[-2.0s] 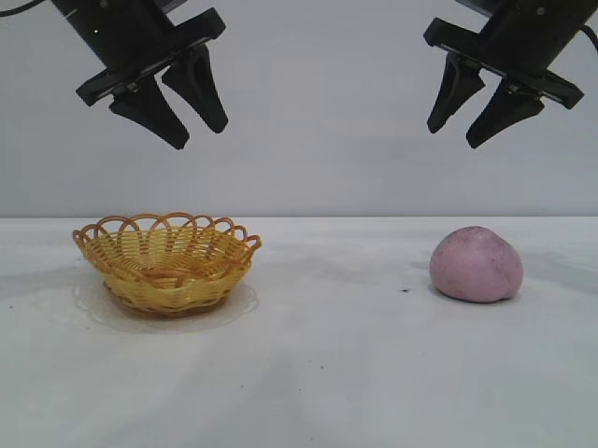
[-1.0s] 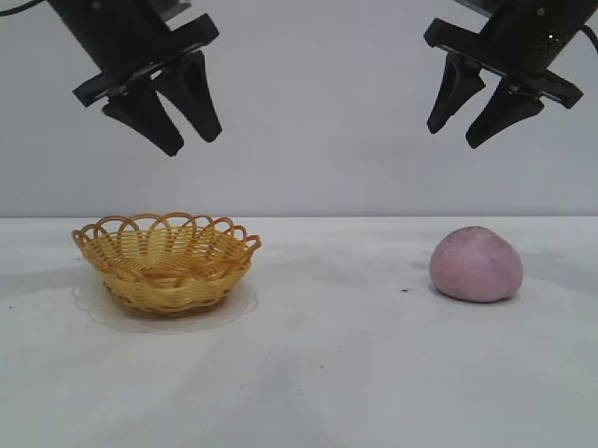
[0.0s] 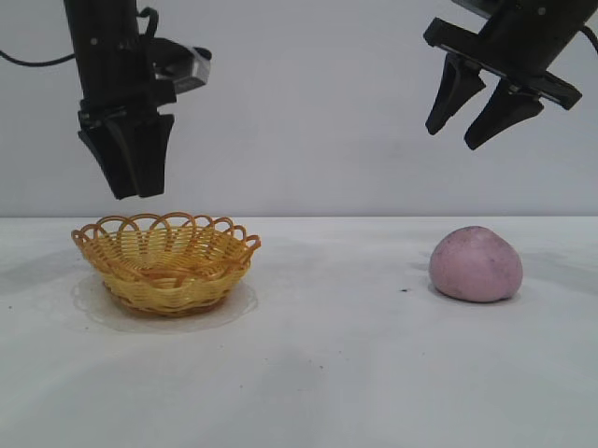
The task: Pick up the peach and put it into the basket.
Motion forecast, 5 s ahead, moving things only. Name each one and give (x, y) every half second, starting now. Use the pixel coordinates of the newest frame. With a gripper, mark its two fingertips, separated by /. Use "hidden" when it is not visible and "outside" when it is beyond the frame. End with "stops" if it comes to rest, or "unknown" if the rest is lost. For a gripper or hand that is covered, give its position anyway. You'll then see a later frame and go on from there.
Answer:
yellow wicker basket: (166, 264) (167, 264) (196, 255) (241, 233) (285, 211) (295, 233) (292, 257) (292, 263) stops
robot's left gripper: (133, 201)/(149, 200) (137, 246)/(149, 247) (148, 226)/(148, 226) (179, 143)/(179, 143) (207, 211)/(207, 211) (209, 251)/(209, 251) (201, 257)/(219, 247) (190, 250)/(214, 237) (87, 191)/(111, 188) outside/(15, 184) outside

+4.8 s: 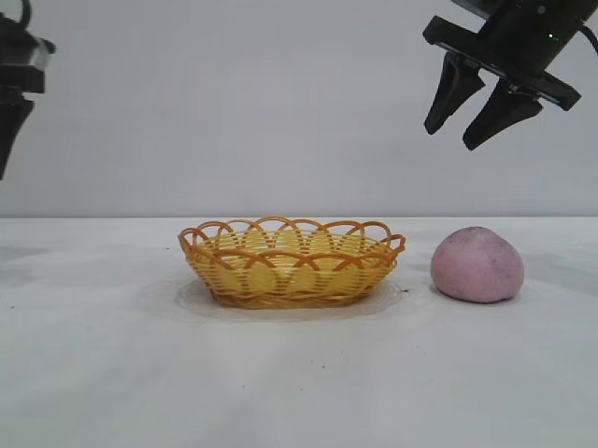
robot's right gripper: (429, 137)/(456, 149) (429, 137)/(456, 150) (427, 138)/(455, 151) (430, 141)/(458, 153) (434, 143)/(462, 154) (436, 140)/(464, 151) (477, 81)/(503, 90) (550, 102)/(576, 107) (479, 176)/(505, 178) (450, 248)/(475, 247) (482, 259)/(482, 259)

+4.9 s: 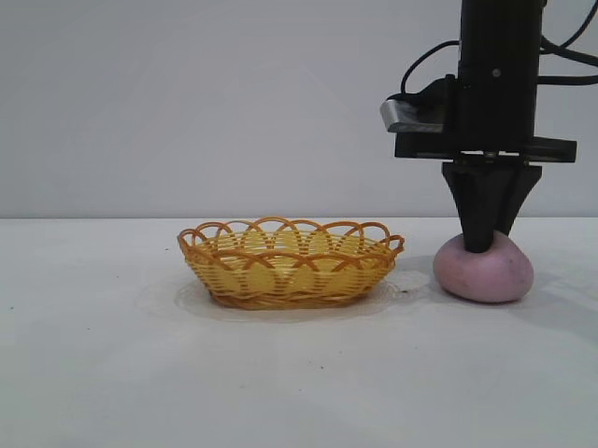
pink peach: (483, 268) (418, 241) (353, 213) (313, 223) (305, 239) (296, 253) stops
robot's right gripper: (480, 260)/(485, 260) (456, 160)/(456, 160) (333, 119)/(333, 119) (304, 203)/(304, 203) (285, 203)/(309, 206) (363, 142)/(385, 143) (485, 129)/(508, 129) (587, 100)/outside outside outside outside

